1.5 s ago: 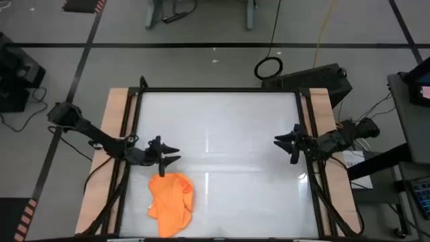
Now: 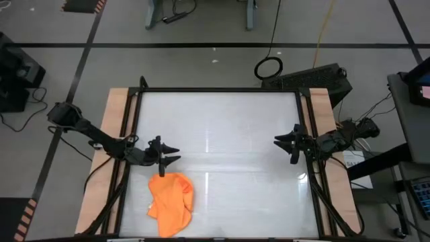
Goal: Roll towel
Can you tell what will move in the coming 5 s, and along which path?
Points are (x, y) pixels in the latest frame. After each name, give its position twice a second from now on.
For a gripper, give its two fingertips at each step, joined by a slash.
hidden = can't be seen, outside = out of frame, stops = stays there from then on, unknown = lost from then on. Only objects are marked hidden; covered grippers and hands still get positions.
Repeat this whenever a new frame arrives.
robot's left gripper: (180, 151)/(181, 157) (180, 151)/(181, 157) (180, 151)/(181, 157) (180, 151)/(181, 157) (180, 151)/(181, 157) (180, 151)/(181, 157) (180, 151)/(181, 157) (180, 151)/(181, 157) (180, 151)/(181, 157) (180, 150)/(181, 157) (184, 167)/(182, 174)

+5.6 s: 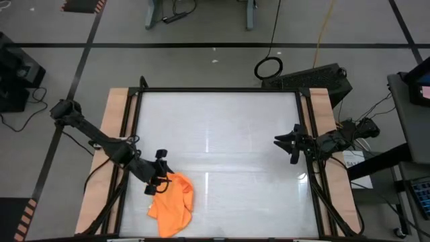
orange towel: (171, 203) (171, 203) (172, 203) (174, 199) (184, 175) (216, 151) (222, 143) (230, 132) (234, 128) stops
robot's left gripper: (173, 174)/(171, 181) (160, 174)/(160, 181) (158, 177)/(158, 183) (168, 170)/(168, 171) (197, 144)/(197, 144) (216, 129)/(216, 129) (230, 121)/(230, 121) (237, 105)/(237, 105) (243, 103)/(243, 103) (246, 105)/(246, 105) (245, 111)/(245, 111)
robot's right gripper: (273, 142)/(274, 138) (273, 142)/(274, 138) (273, 142)/(274, 138) (273, 142)/(274, 138) (273, 142)/(274, 138) (273, 143)/(274, 139) (267, 151)/(268, 143) (257, 157)/(259, 146) (250, 151)/(253, 142) (238, 148)/(243, 139) (235, 141)/(240, 133)

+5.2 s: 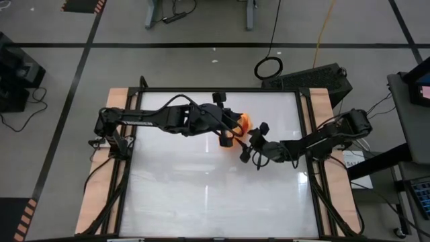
orange towel: (234, 130) (235, 132) (234, 135) (235, 139) (235, 142) (235, 146) (235, 146) (234, 146) (232, 148) (232, 155) (238, 167)
robot's left gripper: (242, 114)/(243, 114) (229, 112)/(229, 112) (233, 121)/(233, 121) (235, 127)/(235, 127) (237, 136)/(237, 136) (235, 137)/(235, 137) (228, 137)/(228, 137) (224, 134)/(224, 134) (213, 133)/(213, 133) (202, 136)/(202, 137) (201, 150)/(201, 150)
robot's right gripper: (235, 137)/(241, 129) (240, 141)/(245, 133) (239, 138)/(244, 129) (241, 128)/(248, 120) (247, 124)/(252, 119) (250, 121)/(255, 117) (250, 125)/(254, 121) (254, 127)/(254, 127) (253, 135)/(253, 135) (258, 150)/(258, 150) (276, 167)/(276, 167)

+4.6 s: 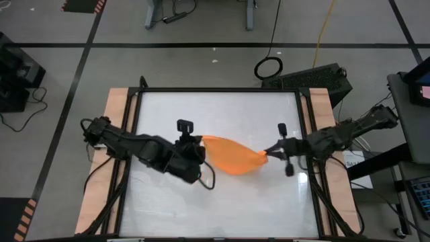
orange towel: (232, 156) (239, 170) (237, 160) (236, 153) (235, 151) (235, 151) stops
robot's left gripper: (202, 136)/(202, 137) (201, 154)/(201, 155) (204, 137)/(204, 138) (202, 123)/(202, 123) (205, 135)/(205, 141) (206, 159)/(205, 167) (195, 158)/(194, 165) (199, 157)/(199, 161) (197, 149)/(197, 149) stops
robot's right gripper: (262, 154)/(262, 154) (279, 171)/(279, 171) (271, 158)/(271, 158) (265, 134)/(265, 134) (262, 140)/(262, 140) (264, 151)/(264, 147) (262, 152)/(262, 145) (253, 163)/(252, 156) (240, 174)/(239, 166) (232, 171)/(233, 163) (237, 162)/(238, 159)

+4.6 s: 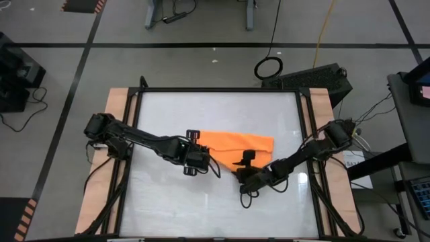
orange towel: (234, 150) (232, 148) (229, 147) (227, 150) (226, 160) (226, 165) stops
robot's left gripper: (201, 150)/(201, 150) (198, 150)/(198, 150) (190, 151)/(190, 151) (189, 157)/(189, 157) (192, 174)/(192, 174) (189, 181)/(189, 183) (184, 185)/(183, 192) (188, 167)/(188, 174) (195, 159)/(195, 165) stops
robot's right gripper: (232, 171)/(233, 163) (239, 160)/(240, 158) (249, 152)/(249, 151) (263, 149)/(264, 148) (264, 172)/(264, 167) (271, 182)/(271, 173) (270, 175)/(270, 167) (262, 160)/(263, 153) (257, 157)/(257, 151) (258, 155)/(259, 149) (255, 151)/(255, 151)

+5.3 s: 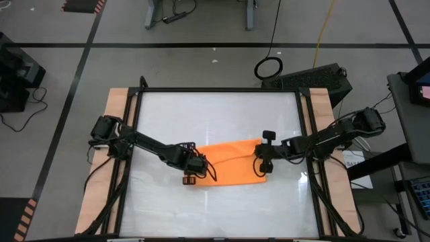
robot's left gripper: (196, 161)/(196, 168) (197, 166)/(197, 172) (196, 163)/(196, 166) (191, 159)/(191, 159) (193, 178)/(193, 178) (191, 183)/(191, 183) (189, 184)/(188, 188) (185, 177)/(184, 185) (218, 156)/(217, 164) (234, 146)/(233, 154) (236, 147)/(235, 155)
robot's right gripper: (255, 151)/(255, 151) (252, 151)/(252, 151) (253, 151)/(253, 151) (254, 151)/(254, 151) (262, 170)/(262, 170) (262, 181)/(262, 181) (263, 189)/(262, 184) (266, 187)/(263, 180) (263, 183)/(262, 175) (262, 186)/(261, 179) (261, 180)/(261, 177)

